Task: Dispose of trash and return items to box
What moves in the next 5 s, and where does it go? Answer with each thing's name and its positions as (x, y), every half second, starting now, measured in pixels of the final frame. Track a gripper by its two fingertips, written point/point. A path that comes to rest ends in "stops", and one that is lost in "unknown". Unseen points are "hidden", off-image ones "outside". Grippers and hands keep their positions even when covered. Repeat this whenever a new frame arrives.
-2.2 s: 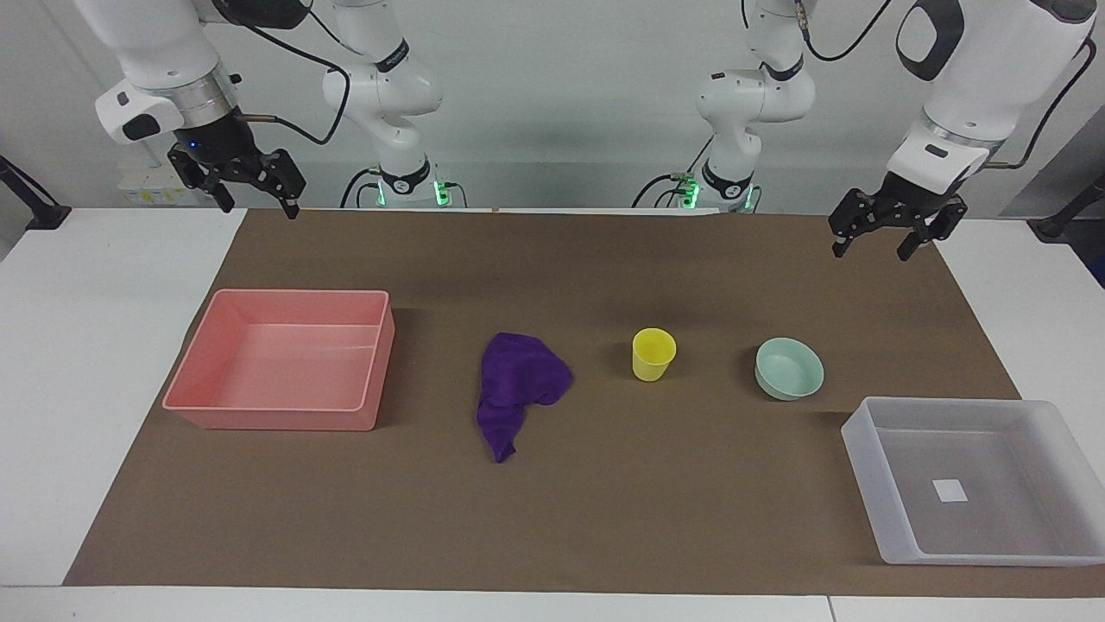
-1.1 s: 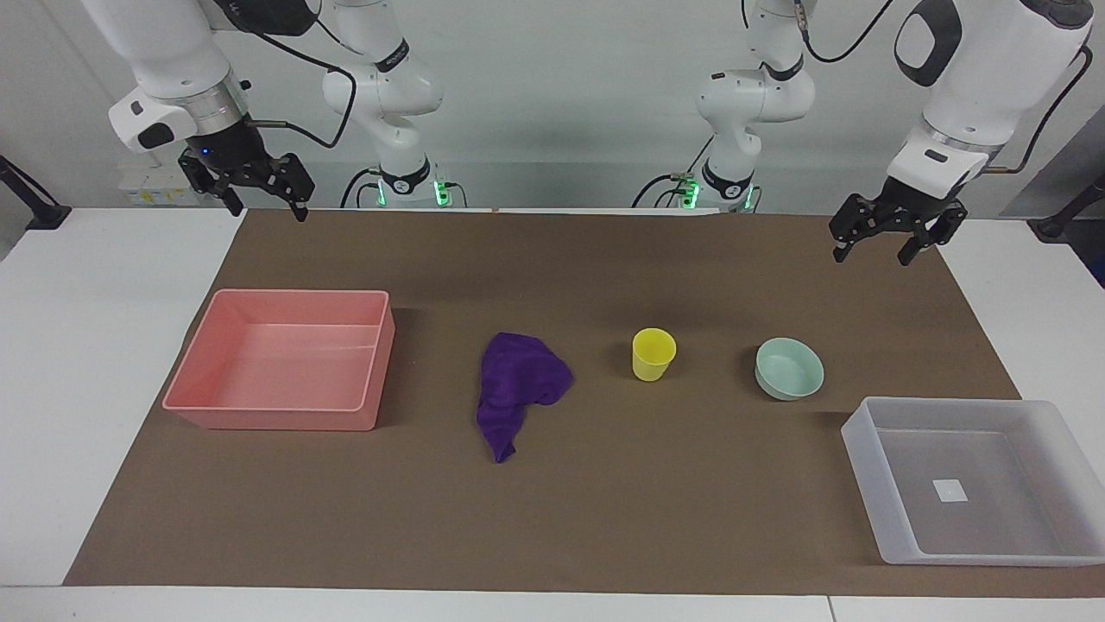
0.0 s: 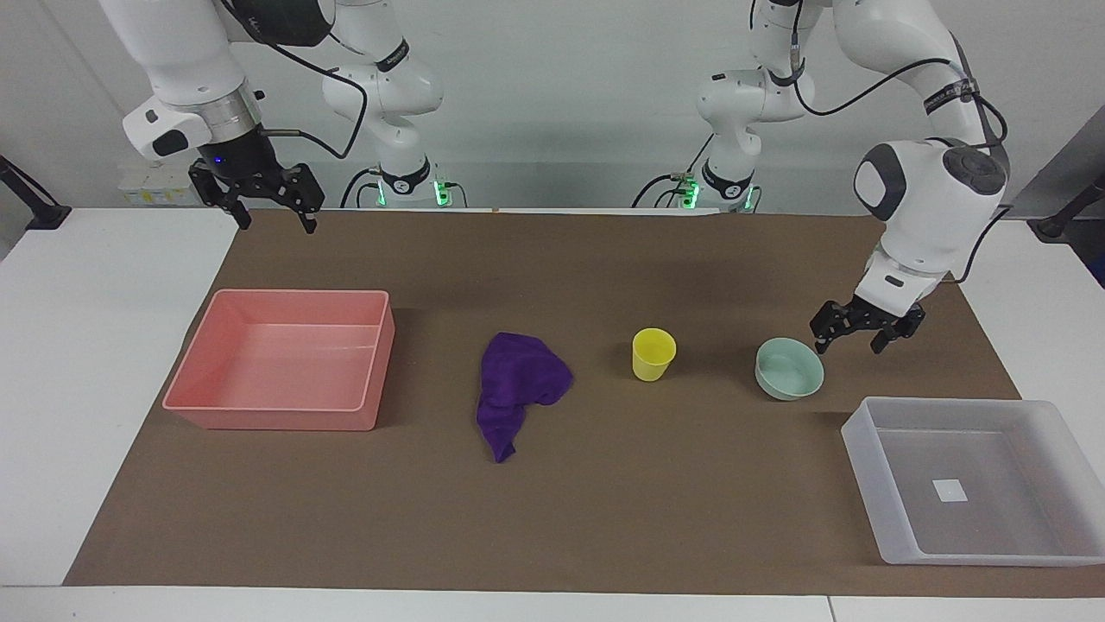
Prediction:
purple cloth: (518, 387) (518, 387) (518, 387) (518, 387) (518, 387) (518, 387) (517, 389) (507, 385) (476, 354) (412, 331) (322, 333)
mint green bowl: (789, 368) (789, 368) (794, 368) (835, 372) (900, 408) (962, 470) (967, 491) stops
robot's left gripper: (822, 356)/(873, 355) (800, 381)/(845, 380) (813, 383)/(819, 383) (866, 363)/(868, 363) (943, 407)/(945, 406) (996, 467)/(998, 467) (1000, 486)/(1002, 486) (992, 489)/(1000, 487) (989, 462)/(1035, 457) (841, 379)/(901, 381) (701, 354)/(753, 357)
robot's right gripper: (251, 228)/(313, 231) (287, 275)/(347, 278) (352, 319)/(410, 320) (404, 356)/(459, 358) (468, 385)/(518, 385) (475, 394)/(523, 394) (487, 396)/(509, 396) (493, 382)/(496, 382) (465, 332)/(469, 333) (395, 304)/(399, 305) (297, 309)/(301, 309)

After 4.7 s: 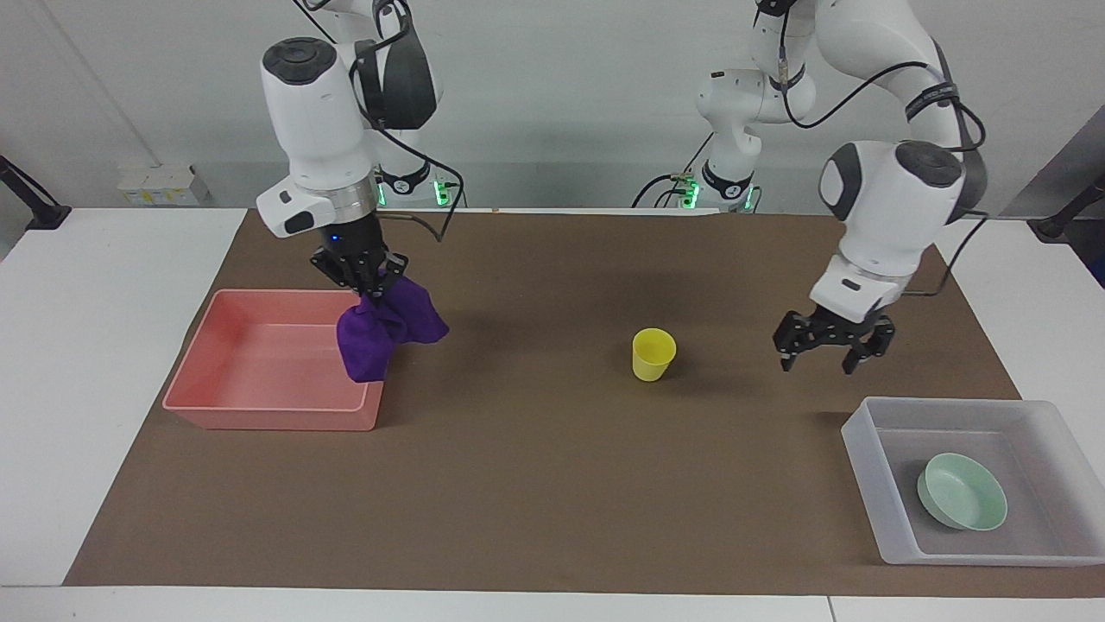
purple cloth: (385, 327) (282, 337) (293, 350) (309, 361) (329, 365) stops
yellow cup: (653, 354) (653, 354) (653, 354) (669, 356) (748, 366) (859, 400) (952, 449) (981, 473) (971, 481) stops
robot's left gripper: (772, 366)/(828, 369) (676, 349)/(725, 353) (650, 347)/(694, 352) (679, 358)/(683, 358) (773, 362)/(774, 362) (891, 393)/(892, 392) (993, 439)/(994, 438) (1014, 468)/(1015, 467) (993, 474)/(996, 473) (991, 466)/(1033, 457) (923, 382)/(981, 381)
robot's right gripper: (359, 305)/(363, 305) (264, 316)/(268, 317) (257, 336)/(261, 337) (290, 352)/(294, 352) (302, 361)/(324, 364) (279, 322)/(331, 329) (253, 267)/(311, 276) (235, 214)/(295, 223) (231, 217)/(292, 225) (245, 222)/(304, 228) (246, 220)/(305, 226)

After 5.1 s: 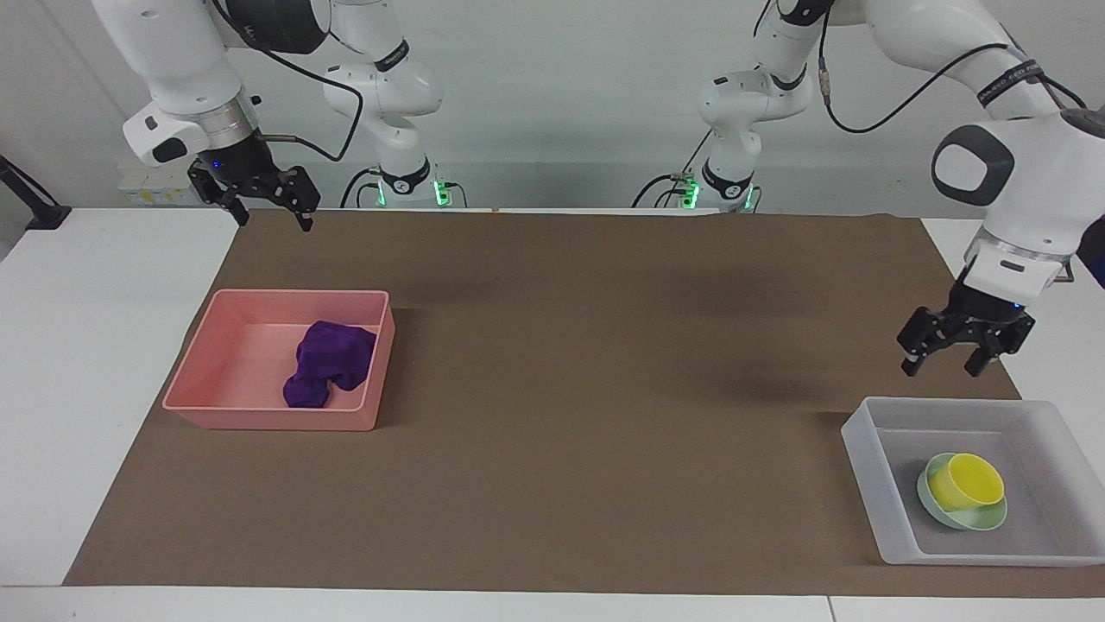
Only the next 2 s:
robot's left gripper: (902, 358)/(962, 359) (830, 285)/(892, 294) (839, 254)/(905, 262) (840, 252)/(905, 260) (849, 250)/(913, 257)

